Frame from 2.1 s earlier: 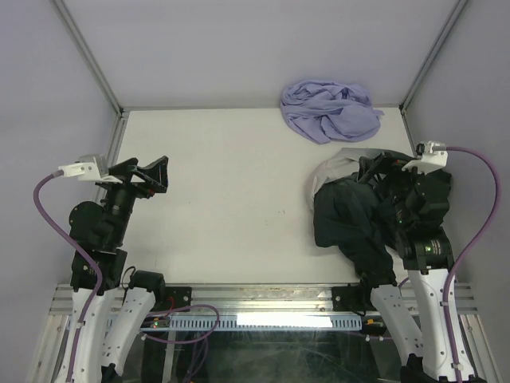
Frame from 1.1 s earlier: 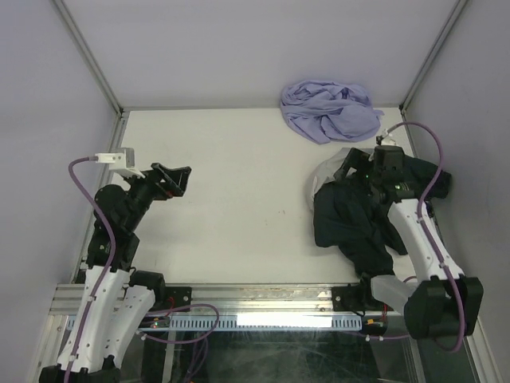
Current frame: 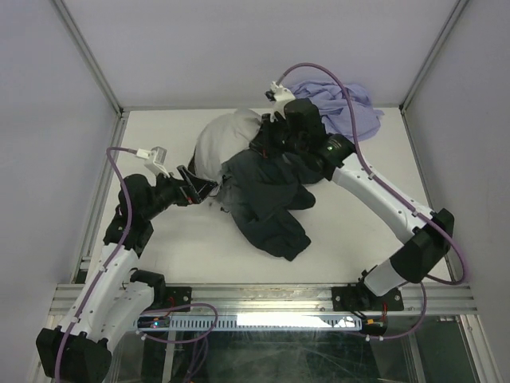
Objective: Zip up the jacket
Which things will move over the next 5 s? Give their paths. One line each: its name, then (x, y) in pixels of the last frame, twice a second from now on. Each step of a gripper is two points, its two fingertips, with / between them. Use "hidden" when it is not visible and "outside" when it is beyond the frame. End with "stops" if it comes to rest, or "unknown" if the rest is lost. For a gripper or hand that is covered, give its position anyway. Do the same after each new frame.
grey and black jacket: (258, 176) (262, 183) (263, 184) (268, 182) (276, 180) (281, 178) (283, 177) (286, 173) (282, 167) (262, 182) (249, 206)
robot's left gripper: (198, 183)/(216, 181) (189, 185)/(209, 179) (191, 193)/(211, 183) (193, 193)/(213, 182) (191, 165)/(212, 158) (213, 148)/(234, 150) (235, 145)/(250, 170) (261, 170)/(268, 189) (252, 148)/(253, 149) (236, 137)/(237, 137) (219, 133)/(220, 133)
robot's right gripper: (254, 143)/(254, 143) (261, 155)/(276, 151) (260, 210)/(281, 198) (297, 192)/(299, 191) (328, 127)/(328, 127) (326, 124)/(326, 124) (325, 115)/(325, 115) (315, 108)/(315, 108) (322, 61)/(322, 61) (301, 55)/(301, 55) (287, 130)/(309, 128)

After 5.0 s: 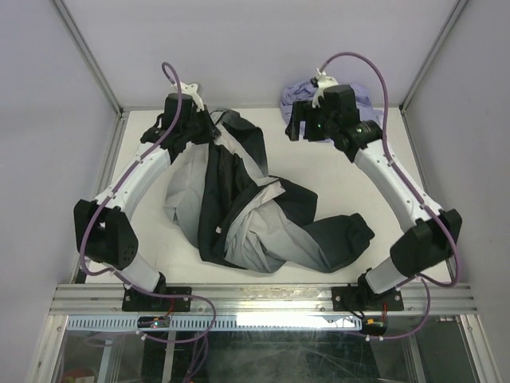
grey and black jacket: (249, 206) (249, 206) (245, 191) (227, 125) (215, 137) (223, 174) (217, 177) (217, 177) (217, 177) (220, 173) (226, 163)
robot's left gripper: (220, 133)/(220, 133) (223, 132)/(224, 132) (217, 132)/(217, 131) (167, 56)/(168, 56) (188, 49)/(189, 49) (194, 93)/(210, 90) (206, 157)/(224, 154) (215, 190)/(229, 183) (221, 185)/(229, 181) (213, 171)/(213, 171) (163, 137)/(163, 137)
robot's right gripper: (287, 131)/(309, 129) (246, 199)/(267, 200) (250, 176)/(250, 176) (279, 93)/(279, 93) (280, 78)/(280, 78) (257, 110)/(272, 106) (273, 176)/(290, 172) (267, 194)/(277, 194) (268, 187)/(272, 187) (286, 174)/(286, 174) (325, 135)/(325, 135)

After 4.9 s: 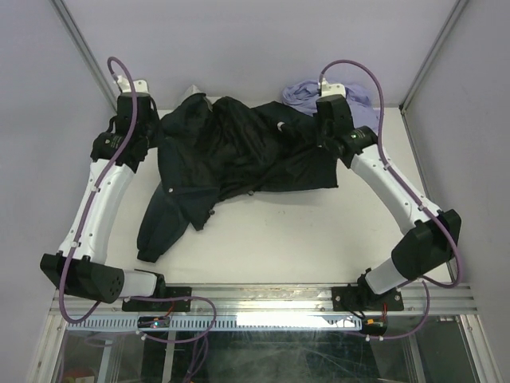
grey and black jacket: (226, 160) (223, 177) (221, 179) (221, 179) (221, 179) (222, 180) (222, 180) (222, 180) (221, 180) (215, 180) (214, 179)
robot's left gripper: (159, 135)/(160, 135) (226, 191)/(228, 191) (239, 189)/(249, 187) (223, 184)/(232, 181) (239, 207)/(248, 205) (232, 195)/(243, 192) (251, 184)/(262, 182) (258, 192)/(259, 192) (256, 177)/(257, 177) (257, 173)/(259, 173) (241, 178)/(246, 178)
robot's right gripper: (327, 134)/(327, 134) (268, 186)/(268, 186) (257, 197)/(264, 194) (289, 187)/(299, 185) (259, 212)/(269, 208) (270, 193)/(281, 190) (286, 198)/(299, 196) (275, 197)/(287, 196) (255, 186)/(267, 183) (250, 184)/(250, 184) (253, 178)/(253, 178)

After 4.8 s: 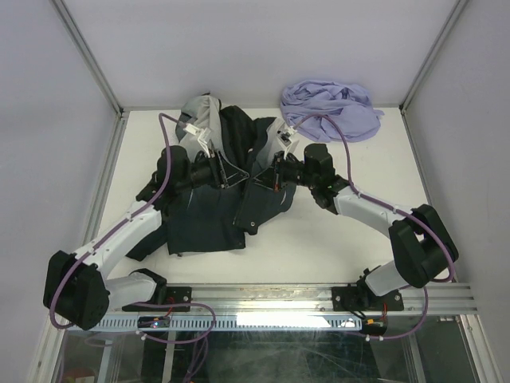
robot's left gripper: (243, 173)/(248, 174) (242, 188)/(246, 187) (238, 195)/(240, 195) (228, 214)/(235, 213) (238, 182)/(245, 180) (240, 171)/(246, 170) (242, 185)/(246, 184) (239, 185)/(244, 183) (231, 178)/(237, 175) (245, 167)/(249, 165) (245, 170)/(247, 169)
robot's right gripper: (253, 179)/(253, 179) (252, 176)/(252, 176) (252, 176)/(252, 176) (260, 161)/(260, 161) (252, 162)/(252, 162) (258, 151)/(258, 151) (256, 150)/(256, 150) (257, 152)/(257, 152) (260, 153)/(260, 153) stops

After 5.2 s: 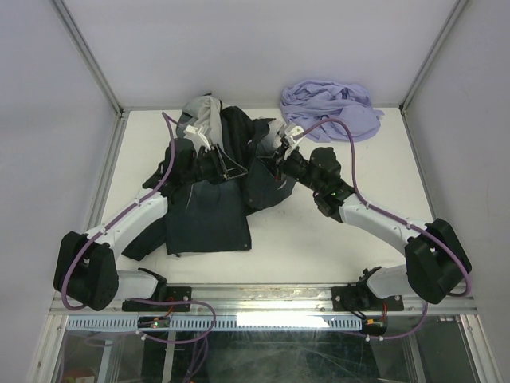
robot's left gripper: (243, 172)/(246, 170) (244, 173)/(248, 171) (246, 174)/(249, 174) (237, 187)/(239, 187) (240, 175)/(247, 176) (247, 171)/(249, 171) (238, 194)/(240, 194) (233, 204)/(238, 205) (233, 181)/(243, 182) (248, 193)/(253, 195) (253, 196)/(253, 196)
robot's right gripper: (257, 156)/(257, 156) (257, 156)/(257, 156) (257, 158)/(257, 158) (257, 158)/(257, 158) (256, 158)/(256, 158) (256, 158)/(256, 158) (260, 156)/(260, 156) (263, 155)/(263, 155) (262, 164)/(262, 164) (261, 168)/(261, 168) (260, 169)/(260, 169)

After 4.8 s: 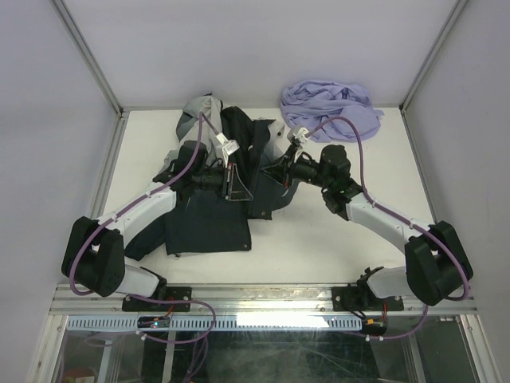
robot's left gripper: (252, 196)/(253, 197) (255, 195)/(255, 195) (255, 190)/(255, 190) (256, 192)/(256, 192) (255, 192)/(255, 192) (254, 194)/(254, 194) (237, 205)/(245, 204) (230, 238)/(244, 238) (227, 243)/(244, 243) (229, 243)/(245, 244) (234, 241)/(234, 241)
robot's right gripper: (260, 169)/(260, 169) (268, 178)/(281, 166) (258, 201)/(270, 193) (254, 208)/(265, 203) (253, 209)/(258, 205) (255, 207)/(255, 207) (261, 203)/(261, 203) (267, 202)/(267, 202) (271, 208)/(271, 208) stops

